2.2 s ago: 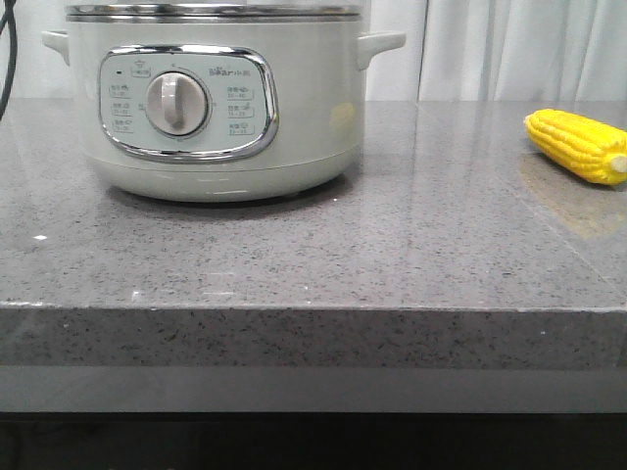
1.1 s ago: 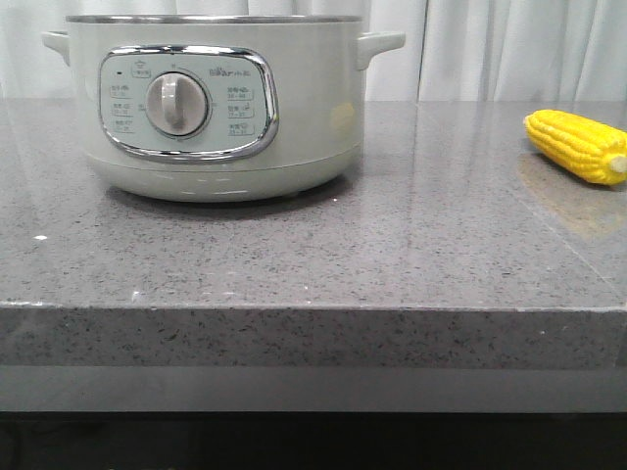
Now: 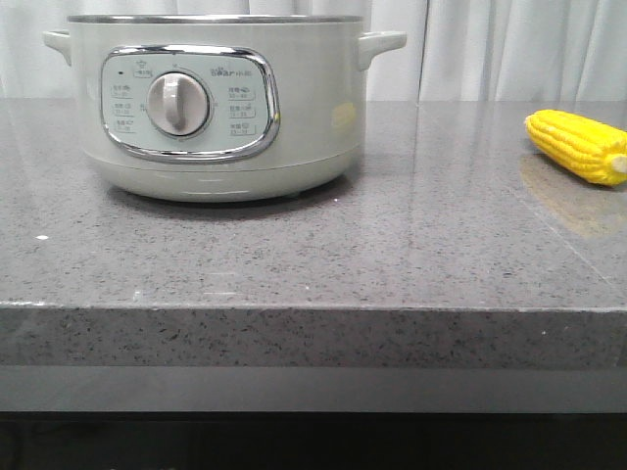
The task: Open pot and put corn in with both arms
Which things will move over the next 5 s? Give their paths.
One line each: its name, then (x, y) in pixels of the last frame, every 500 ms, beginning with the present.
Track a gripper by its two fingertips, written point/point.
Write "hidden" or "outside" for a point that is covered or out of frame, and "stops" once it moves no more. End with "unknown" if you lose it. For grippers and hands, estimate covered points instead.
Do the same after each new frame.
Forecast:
yellow corn cob: (579, 147) (579, 147) (579, 147) (579, 147) (578, 144) (577, 140) hidden hidden (273, 9) hidden hidden
robot's right gripper: outside outside (610, 77)/outside (558, 123)/(624, 125) (553, 147)/(616, 150) (559, 95)/(606, 97) outside outside (243, 5)/(287, 11) outside outside

